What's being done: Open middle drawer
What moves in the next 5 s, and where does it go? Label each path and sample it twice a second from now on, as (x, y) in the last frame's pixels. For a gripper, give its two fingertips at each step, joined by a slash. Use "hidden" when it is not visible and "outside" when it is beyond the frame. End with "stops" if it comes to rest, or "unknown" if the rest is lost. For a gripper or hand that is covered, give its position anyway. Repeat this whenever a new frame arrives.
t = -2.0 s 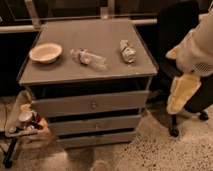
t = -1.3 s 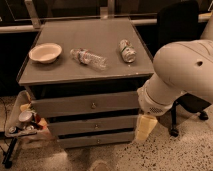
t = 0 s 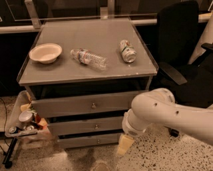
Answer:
robot gripper: (119, 155)/(125, 114) (117, 155)/(123, 116) (114, 156)/(121, 118) (111, 159)/(120, 124) (110, 151)/(121, 120) (110, 145)/(121, 116) (108, 142)/(119, 114) (106, 140)/(117, 114) (105, 142)/(116, 115) (104, 145)/(115, 116) (104, 147)/(114, 117)

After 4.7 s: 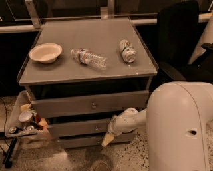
gray wooden drawer: (94, 124) (94, 125) (94, 127) (94, 128) (94, 130) (94, 132) (95, 134) stops
robot gripper: (104, 145)/(114, 116) (104, 148)/(114, 117) (104, 152)/(113, 120) (104, 154)/(113, 122) (105, 159)/(113, 125) (107, 162)/(113, 128) (111, 170)/(115, 137) (122, 170)/(120, 145) (123, 170)/(120, 144) (113, 168)/(114, 136) (109, 164)/(110, 130)

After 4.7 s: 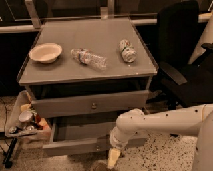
gray wooden drawer: (95, 135) (95, 135) (95, 135) (95, 137) (95, 140) stops
robot gripper: (110, 167)/(112, 133) (108, 165)/(110, 131) (107, 170)/(109, 134) (110, 170)/(110, 138) (115, 170)/(114, 143) stops

